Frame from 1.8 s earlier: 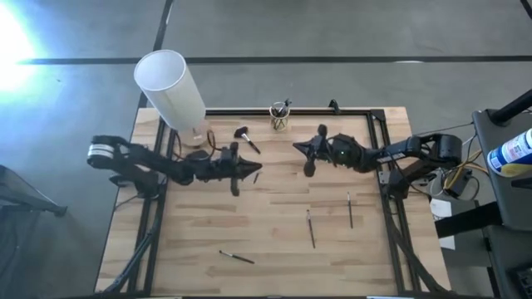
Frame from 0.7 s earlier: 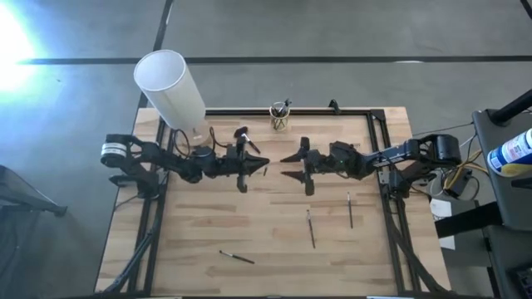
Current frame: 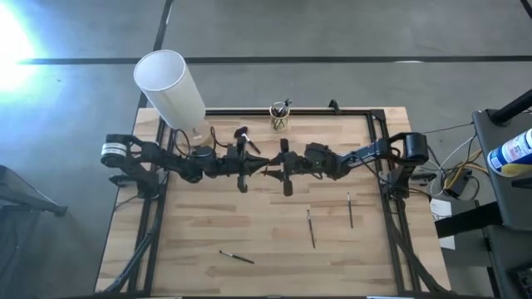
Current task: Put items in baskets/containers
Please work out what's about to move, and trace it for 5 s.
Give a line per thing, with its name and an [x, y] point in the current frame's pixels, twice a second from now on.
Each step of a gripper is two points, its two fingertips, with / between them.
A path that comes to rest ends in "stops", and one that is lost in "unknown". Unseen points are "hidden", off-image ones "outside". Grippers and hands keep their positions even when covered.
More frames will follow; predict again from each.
small thin makeup brush: [267, 167] [271, 169] [285, 148] [286, 126] [288, 105] hidden hidden hidden [278, 113] stops
robot's left gripper: [269, 161]/[269, 161] [267, 157]/[267, 160] [257, 159]/[257, 164] stops
robot's right gripper: [261, 171]/[261, 165] [267, 168]/[267, 167] [282, 147]/[283, 146] [286, 131]/[286, 130] [286, 102]/[286, 102] [275, 98]/[276, 98] [275, 102]/[276, 101] [274, 105]/[277, 103] [277, 105]/[282, 100] [298, 139]/[299, 138] [327, 172]/[327, 171]

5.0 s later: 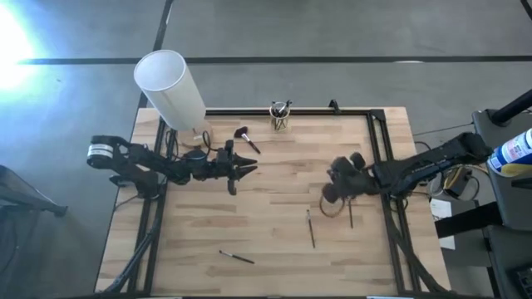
thin black makeup brush: [350, 210] [350, 210] [350, 210] [350, 210] [350, 210] [352, 210] [346, 205] [323, 196] [304, 189] [300, 206] [298, 208]
robot's right gripper: [327, 172]/[327, 171] [343, 183]/[343, 183] [350, 193]/[353, 191] [349, 194]/[353, 192] [346, 193]/[350, 192] [348, 194]/[349, 193] [346, 196]/[346, 196] [323, 179]/[323, 179] [316, 174]/[316, 174] [317, 194]/[318, 192] [313, 212]/[315, 205]

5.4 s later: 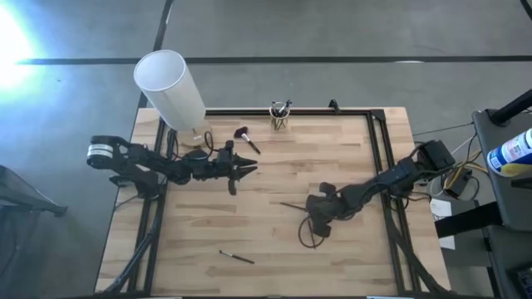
thin black makeup brush: [298, 208] [291, 199] [284, 189] [275, 181] [270, 179] [269, 181] [268, 184] [267, 186] [264, 180] [262, 173] [262, 168]
robot's left gripper: [257, 162]/[257, 166] [258, 164]/[259, 168] [263, 169]/[263, 173] [265, 181]/[265, 185] [262, 181]/[262, 185] [262, 181]/[262, 185] [262, 180]/[262, 184] [263, 187]/[263, 191] [266, 185]/[266, 186] [262, 174]/[262, 174] [265, 171]/[265, 171]
robot's right gripper: [314, 214]/[314, 211] [316, 203]/[316, 203] [300, 189]/[300, 189] [289, 177]/[289, 176] [281, 176]/[281, 176] [284, 179]/[284, 178] [280, 183]/[280, 183] [278, 184]/[278, 184] [279, 181]/[278, 180] [282, 172]/[284, 166] [269, 169]/[271, 161]

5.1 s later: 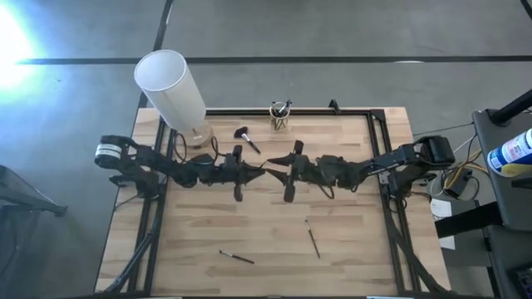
thin black makeup brush: [262, 167] [269, 144] [277, 121] [283, 102] hidden hidden hidden [279, 115] stops
robot's left gripper: [265, 171]/[265, 171] [265, 170]/[265, 171] [253, 158]/[254, 163] [251, 159]/[252, 164] [251, 161]/[252, 165] [248, 159]/[249, 162] [248, 174]/[248, 174] [242, 210]/[242, 212] [225, 248]/[223, 256] [218, 251]/[217, 259] [220, 251]/[220, 255]
robot's right gripper: [266, 168]/[268, 161] [257, 165]/[258, 164] [273, 132]/[273, 131] [282, 93]/[282, 93] [275, 100]/[276, 99] [279, 106]/[282, 103] [283, 152]/[283, 152] [288, 178]/[288, 177] stops

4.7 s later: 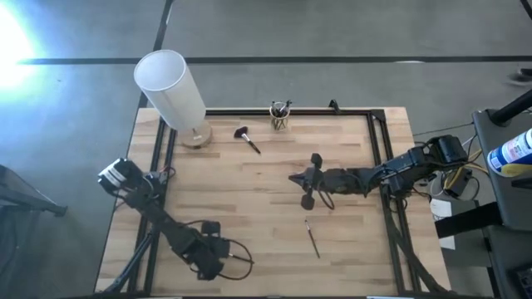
black makeup brush with silver ferrule: [237, 257] [238, 257] [248, 239] [259, 220] [269, 201] [275, 201] [281, 200] [284, 191] [279, 181] [273, 183] [273, 183]
robot's left gripper: [219, 250]/[218, 258] [222, 251]/[222, 253] [230, 232]/[230, 232] [243, 202]/[243, 202] [247, 200]/[247, 200] [248, 200]/[248, 200] [245, 191]/[246, 194] [249, 193]/[250, 196] [250, 185]/[250, 189] [267, 187]/[267, 191] [266, 182]/[266, 186]
robot's right gripper: [289, 178]/[289, 178] [289, 178]/[289, 178] [288, 180]/[288, 180] [285, 197]/[285, 193] [277, 204]/[277, 196] [277, 202]/[278, 199] [281, 198]/[281, 198] [286, 192]/[286, 192] [290, 184]/[290, 184] [279, 187]/[279, 186] [280, 188]/[280, 187]

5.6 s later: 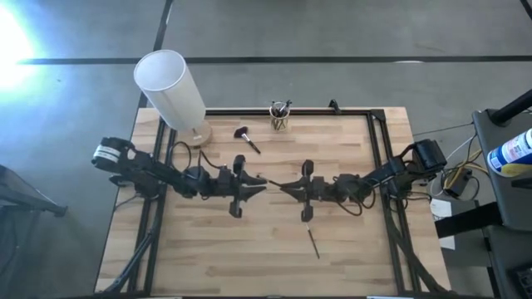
black makeup brush with silver ferrule: [274, 183] [276, 184] [276, 184] [276, 184] [278, 159] [280, 127] [281, 109] stops
robot's left gripper: [266, 180]/[266, 184] [264, 178]/[264, 183] [264, 173]/[264, 177] [266, 174]/[266, 178] [275, 169]/[275, 170] [279, 116]/[280, 117] [282, 98]/[282, 99] [275, 105]/[277, 106] [271, 105]/[273, 106] [264, 164]/[264, 164] [254, 173]/[254, 174]
robot's right gripper: [280, 189]/[280, 188] [281, 191]/[281, 190] [281, 191]/[281, 191] [281, 190]/[281, 190] [281, 186]/[281, 183] [287, 180]/[289, 176] [288, 182]/[288, 181] [288, 182]/[288, 182] [289, 182]/[289, 182] [304, 201]/[304, 201] [307, 227]/[309, 223]

